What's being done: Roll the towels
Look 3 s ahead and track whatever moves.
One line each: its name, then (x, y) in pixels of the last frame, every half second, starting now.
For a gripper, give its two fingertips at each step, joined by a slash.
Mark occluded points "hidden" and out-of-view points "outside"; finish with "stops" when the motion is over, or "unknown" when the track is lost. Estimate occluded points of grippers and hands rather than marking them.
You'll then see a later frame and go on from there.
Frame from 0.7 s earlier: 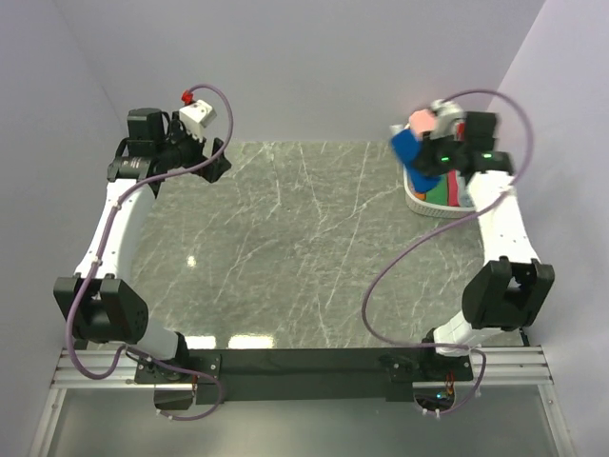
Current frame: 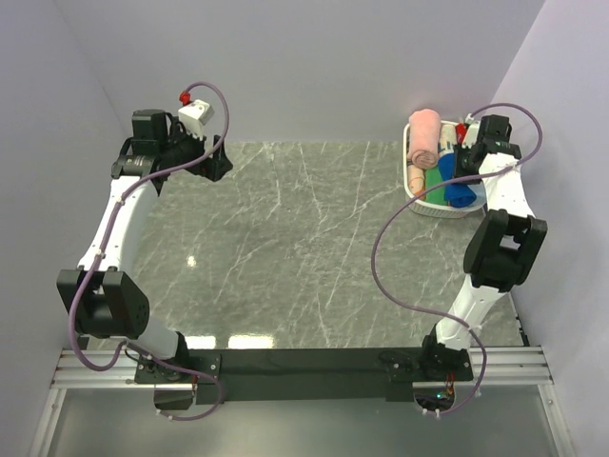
robot's left gripper: (205, 152)/(232, 165) (206, 161)/(232, 173) (204, 159)/(230, 171) (202, 162)/(229, 173) (200, 160)/(228, 170) (197, 160)/(225, 167) (202, 234)/(229, 240)
robot's right gripper: (452, 182)/(458, 182) (450, 177)/(456, 177) (447, 179)/(453, 180) (442, 180)/(456, 181) (438, 174)/(465, 176) (424, 165)/(451, 163) (364, 255)/(384, 243)

